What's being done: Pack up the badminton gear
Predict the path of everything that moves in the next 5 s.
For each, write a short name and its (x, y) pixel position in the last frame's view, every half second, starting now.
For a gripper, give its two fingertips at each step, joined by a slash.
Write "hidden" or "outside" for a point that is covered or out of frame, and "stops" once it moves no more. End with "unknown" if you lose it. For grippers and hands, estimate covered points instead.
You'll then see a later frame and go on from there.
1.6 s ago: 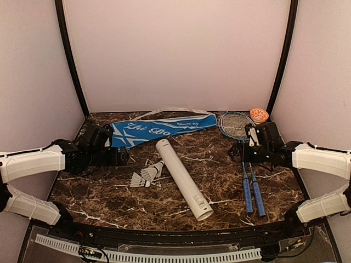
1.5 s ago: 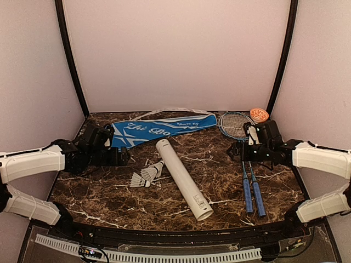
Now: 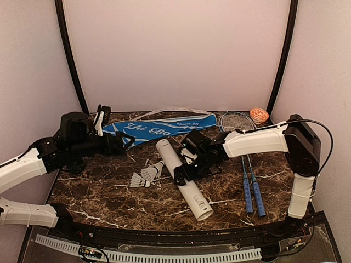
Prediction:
white shuttlecock tube: (184, 179) (187, 177) (190, 172) (197, 140) (198, 120) (197, 123) (196, 127) (192, 131) (190, 146) (192, 163) (197, 174)
clear round tube lid: (205, 215) (209, 213) (211, 209) (201, 190) (186, 178) (179, 181) (172, 185) (163, 187) (155, 193) (152, 202) (153, 209)
robot's left gripper: (117, 138)/(134, 138) (134, 113)/(147, 106) (136, 110)/(147, 102) (138, 140)/(149, 143) (172, 149)/(183, 159) (186, 158)/(194, 166) (183, 161)/(189, 168) (172, 164)/(178, 169) (168, 176)/(173, 179) (168, 190)/(173, 191) (171, 196)/(176, 196)
robot's right gripper: (175, 184)/(194, 177) (176, 184)/(193, 180) (183, 178)/(196, 177) (188, 137)/(198, 143) (191, 120)/(196, 127) (189, 122)/(192, 127) (191, 126)/(199, 128) (217, 151)/(236, 138) (206, 180)/(218, 149) (194, 195)/(194, 164) (187, 193)/(184, 167)

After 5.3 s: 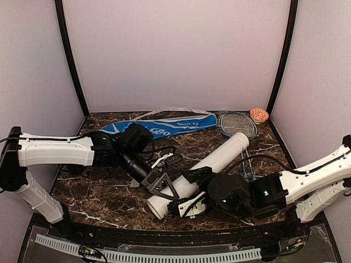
white shuttlecock tube: (199, 175) (201, 179) (202, 182) (208, 177) (213, 169) (211, 165) (207, 164) (205, 163) (205, 165) (204, 166) (206, 167)
clear round tube lid: (154, 209) (154, 212) (154, 213) (166, 185) (183, 154) (188, 137) (179, 135) (175, 134) (173, 138) (172, 141) (159, 126)
robot's left gripper: (172, 199)/(177, 199) (174, 203)/(177, 203) (174, 204)/(178, 204) (152, 139)/(155, 135) (147, 137)/(151, 156) (161, 145)/(160, 163) (168, 136)/(167, 145) (169, 142)/(168, 150) (170, 148)/(170, 152) (168, 152)/(168, 153) (154, 137)/(154, 137)
robot's right gripper: (187, 195)/(183, 172) (187, 197)/(182, 175) (187, 194)/(182, 177) (196, 191)/(195, 174) (199, 169)/(208, 150) (197, 172)/(205, 153) (189, 170)/(196, 151) (189, 173)/(194, 153) (189, 175)/(194, 155) stops

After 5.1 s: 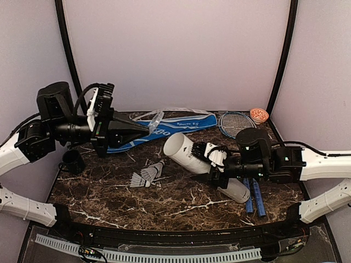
white shuttlecock tube: (207, 168) (213, 155) (221, 149) (221, 153) (218, 157) (216, 159) (215, 160) (213, 164) (211, 168) stops
clear round tube lid: (156, 122) (161, 133) (175, 182) (178, 188) stops
white shuttlecock: (139, 181) (139, 181) (139, 181) (139, 181) (139, 181) (139, 181) (133, 180) (132, 155) (135, 130) (157, 145) (159, 144)
robot's left gripper: (149, 131)/(149, 132) (159, 139)/(160, 139) (177, 186)/(177, 186) (181, 183)/(187, 189) (136, 160)/(144, 162) (125, 179)/(132, 178) (132, 178)/(132, 178) (122, 148)/(122, 148) (127, 129)/(127, 129) (152, 146)/(152, 146) (150, 142)/(150, 142)
robot's right gripper: (191, 177)/(196, 158) (197, 162)/(205, 142) (205, 155)/(214, 135) (205, 159)/(213, 140) (202, 163)/(210, 144) (200, 165)/(208, 146) (198, 167)/(206, 148) (195, 170)/(202, 151) (194, 176)/(200, 158) stops

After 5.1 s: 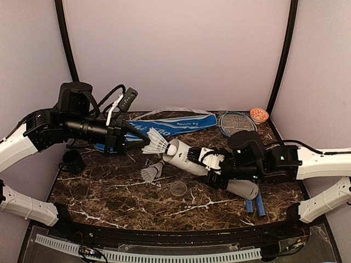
white shuttlecock tube: (211, 169) (210, 170) (206, 169) (207, 170) (219, 152) (214, 156) (208, 161) (204, 166) (204, 166) (211, 160) (213, 158)
white shuttlecock: (159, 144) (161, 144) (171, 151) (174, 151) (215, 118) (205, 128) (193, 138) (185, 147) (185, 148) (196, 134) (200, 127)
robot's left gripper: (149, 141)/(149, 141) (150, 137)/(150, 137) (170, 149)/(170, 149) (159, 132)/(158, 142) (147, 126)/(153, 133) (145, 126)/(152, 134) (157, 105)/(166, 122) (178, 129)/(189, 151) (161, 119)/(173, 141) (129, 139)/(143, 144) (129, 177)/(139, 177)
robot's right gripper: (194, 178)/(199, 159) (195, 179)/(200, 160) (190, 178)/(195, 159) (191, 178)/(198, 159) (202, 155)/(212, 136) (197, 162)/(207, 145) (191, 168)/(200, 150) (188, 175)/(194, 155) (190, 174)/(197, 155) (196, 163)/(205, 147) (197, 158)/(208, 143)

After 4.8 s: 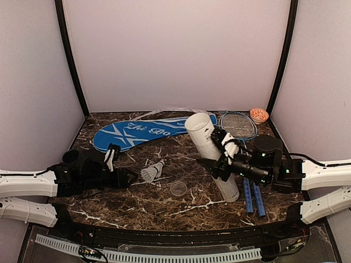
white shuttlecock tube: (213, 158) (212, 157) (212, 157) (213, 157) (212, 158) (207, 161) stops
white shuttlecock: (200, 127) (200, 126) (200, 126) (200, 126) (196, 130) (185, 136) hidden hidden hidden hidden hidden
white shuttlecock: (150, 173) (150, 173) (147, 167) (140, 158) (133, 125) (145, 115) (166, 134) (176, 143) (178, 144) (179, 142) (179, 138)
white shuttlecock: (157, 168) (157, 168) (156, 165) (155, 159) (155, 158) (155, 158) (155, 158) (155, 158) hidden hidden (155, 158)
robot's left gripper: (127, 175)/(137, 175) (139, 176)/(147, 175) (145, 167)/(148, 166) (140, 155)/(140, 155) (129, 121)/(129, 121) (134, 110)/(134, 110) (165, 142)/(165, 142) (170, 140)/(173, 156) (178, 148)/(180, 165) (187, 148)/(188, 165) (139, 109)/(143, 119)
robot's right gripper: (197, 159)/(208, 144) (197, 158)/(207, 143) (197, 158)/(208, 143) (197, 157)/(208, 142) (197, 160)/(207, 144) (191, 165)/(199, 148) (187, 169)/(194, 151) (186, 171)/(192, 153) (186, 172)/(193, 154) (187, 170)/(194, 153) (188, 168)/(196, 150)

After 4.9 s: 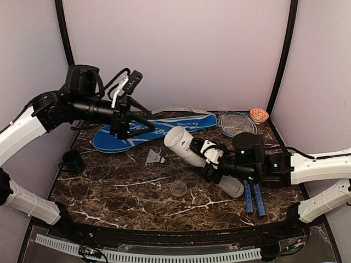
white shuttlecock: (178, 139) (184, 135) (186, 133) (186, 133) (186, 133) (181, 134) hidden hidden hidden hidden hidden
white shuttlecock: (155, 158) (155, 158) (155, 158) (156, 158) (151, 129) (152, 119) (166, 128) (172, 135) (174, 138) (175, 142) (179, 138)
robot's left gripper: (153, 117)/(156, 131) (128, 144)/(137, 143) (139, 154)/(146, 153) (153, 155)/(155, 155) (152, 136)/(152, 136) (144, 111)/(144, 111) (161, 134)/(161, 134) (169, 134)/(171, 153) (179, 144)/(180, 164) (184, 149)/(184, 170) (136, 107)/(142, 124)

